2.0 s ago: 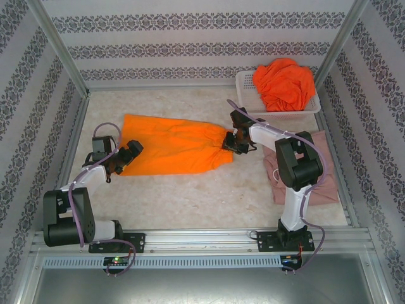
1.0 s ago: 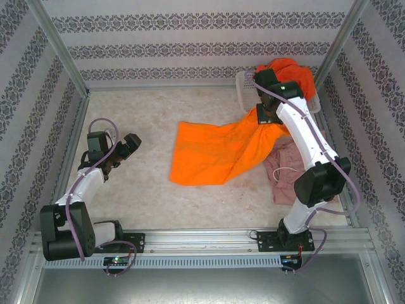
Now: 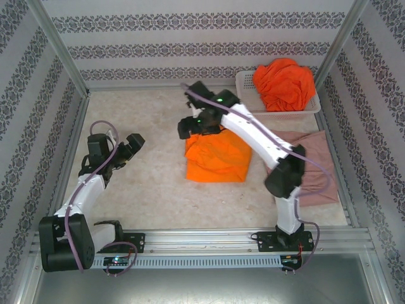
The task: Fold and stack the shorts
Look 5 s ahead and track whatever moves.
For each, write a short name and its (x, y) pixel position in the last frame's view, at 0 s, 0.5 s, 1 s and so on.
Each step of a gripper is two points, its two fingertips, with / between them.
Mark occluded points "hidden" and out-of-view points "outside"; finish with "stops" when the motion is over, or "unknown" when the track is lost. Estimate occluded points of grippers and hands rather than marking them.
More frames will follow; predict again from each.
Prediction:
light orange shorts: (217, 153) (217, 151) (214, 172) (215, 178) (214, 178) (212, 177) (211, 177) (211, 177) (209, 176) stops
robot's left gripper: (131, 152)/(143, 139) (152, 146)/(165, 136) (159, 153)/(171, 144) (177, 170)/(186, 164) (181, 168)/(184, 166) (183, 163)/(183, 163) (185, 150)/(185, 150) (189, 150)/(191, 149) (159, 147)/(169, 140) (173, 148)/(185, 143) (188, 167)/(201, 162)
robot's right gripper: (185, 135)/(205, 132) (196, 158)/(214, 160) (198, 191)/(214, 187) (198, 151)/(214, 149) (196, 155)/(208, 154) (202, 155)/(202, 155) (198, 147)/(198, 147) (191, 148)/(191, 148) (183, 156)/(192, 157) (200, 129)/(220, 132) (227, 160)/(245, 163)

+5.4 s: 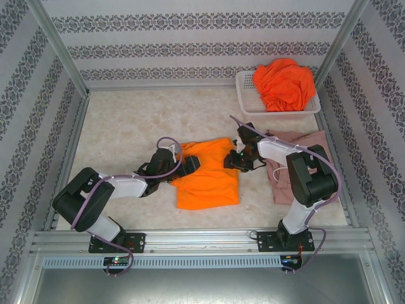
light orange shorts: (206, 174) (245, 164) (278, 156) (292, 156) (298, 161) stops
red-orange drawstring shorts: (284, 85) (284, 85) (284, 85) (284, 85) (284, 85) (284, 85) (284, 85) (281, 83) (272, 61) (225, 46) (186, 65)
robot's left gripper: (186, 167)/(199, 162) (181, 156)/(196, 152) (181, 156)/(196, 153) (180, 157)/(195, 153) (173, 153)/(188, 151) (162, 153)/(179, 151) (160, 156)/(177, 153) (160, 161)/(179, 157) (158, 154)/(175, 151) (150, 152)/(168, 149) (127, 150)/(145, 147)
robot's right gripper: (226, 168)/(233, 170) (253, 148)/(253, 148) (293, 138)/(293, 138) (310, 133)/(310, 133) (309, 130)/(336, 128) (281, 87)/(304, 94) (276, 77)/(294, 85) (289, 81)/(292, 85) (282, 55)/(282, 55) (239, 16)/(239, 16) (182, 68)/(194, 72)

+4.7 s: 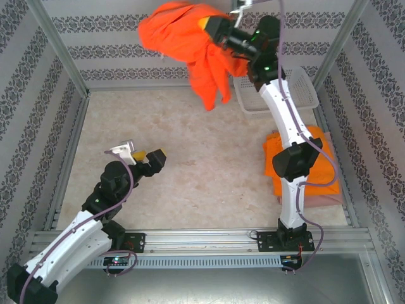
red-orange drawstring shorts: (197, 46) (179, 78) (161, 110) (150, 129) (150, 129) (151, 128) (119, 121) (78, 112) (119, 146) (139, 147) (139, 147)
robot's left gripper: (145, 152)/(162, 149) (115, 154)/(135, 147) (105, 168)/(120, 151) (107, 172)/(118, 156) (112, 167)/(119, 156) (116, 161)/(117, 159) (86, 108)/(87, 108) (51, 35)/(52, 35) (185, 106)/(196, 106) (136, 107)/(157, 102) (139, 147)/(155, 142)
robot's right gripper: (202, 21)/(202, 23) (194, 93)/(209, 95) (202, 127)/(219, 122) (215, 150)/(233, 144) (218, 155)/(235, 150) (218, 156)/(236, 151) (217, 157)/(234, 153) (203, 151)/(220, 147) (233, 154)/(251, 156) (209, 152)/(228, 150) (193, 147)/(213, 145)

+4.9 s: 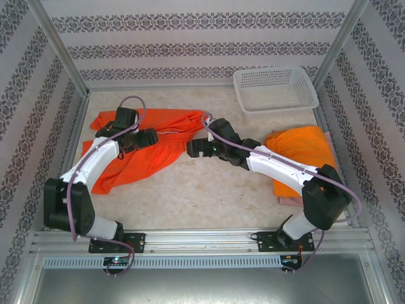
red-orange drawstring shorts: (139, 147) (139, 147) (138, 145) (137, 141) (140, 144) (147, 152) (156, 157) (166, 160) (173, 160) stops
robot's left gripper: (137, 144)/(154, 139) (144, 142)/(156, 140) (147, 142)/(154, 141) (160, 125)/(161, 125) (195, 172)/(204, 182) (129, 127)/(150, 123) (116, 146)/(131, 131) (120, 158)/(131, 142) (134, 147)/(140, 138) (144, 143)/(145, 140) (137, 87)/(137, 87)
robot's right gripper: (190, 146)/(210, 143) (208, 156)/(228, 156) (212, 159)/(232, 159) (223, 149)/(243, 151) (238, 148)/(257, 154) (187, 153)/(207, 153) (180, 167)/(199, 169) (208, 168)/(226, 175) (209, 167)/(226, 174) (211, 165)/(228, 172) (212, 165)/(229, 172)

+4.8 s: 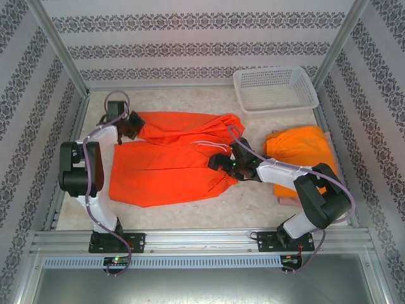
red-orange drawstring shorts: (175, 160) (175, 158) (176, 156) (175, 153) (172, 150) (168, 145) (168, 145) (168, 143) (168, 139) (168, 138) (157, 136)
robot's left gripper: (143, 124)/(143, 124) (132, 76)/(138, 67) (121, 101)/(133, 85) (128, 165)/(140, 149) (123, 169)/(134, 152) (103, 157)/(114, 139) (110, 197)/(119, 178) (117, 195)/(120, 190) (114, 167)/(114, 167) (115, 166)/(115, 166) (88, 142)/(88, 142)
robot's right gripper: (211, 164)/(229, 172) (212, 166)/(229, 173) (210, 149)/(227, 156) (199, 133)/(217, 138) (191, 128)/(209, 131) (187, 121)/(205, 122) (200, 127)/(219, 122) (212, 151)/(230, 140) (222, 182)/(226, 166) (223, 176)/(224, 169) (213, 164)/(213, 164)

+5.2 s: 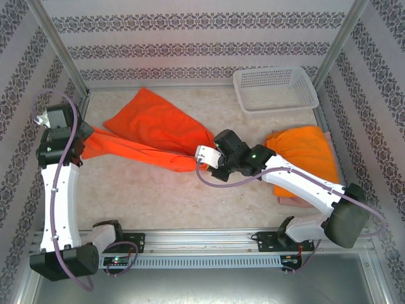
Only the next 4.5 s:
red-orange drawstring shorts: (149, 135) (151, 139) (159, 139) (161, 139) (161, 143) (166, 151) (169, 154) (168, 153) (169, 152) (171, 151)
robot's left gripper: (76, 130)/(76, 130) (99, 102)/(100, 102) (106, 88)/(124, 77) (124, 125)/(139, 111) (133, 151)/(147, 137) (130, 173)/(146, 159) (140, 154)/(154, 140) (134, 131)/(147, 118) (132, 123)/(145, 109) (137, 166)/(152, 154)
robot's right gripper: (209, 166)/(209, 166) (213, 163)/(213, 163) (220, 155)/(232, 148) (181, 158)/(197, 152) (186, 174)/(203, 171) (210, 166)/(227, 160) (199, 153)/(216, 148) (205, 170)/(222, 166) (214, 159)/(232, 158) (226, 154)/(241, 157)

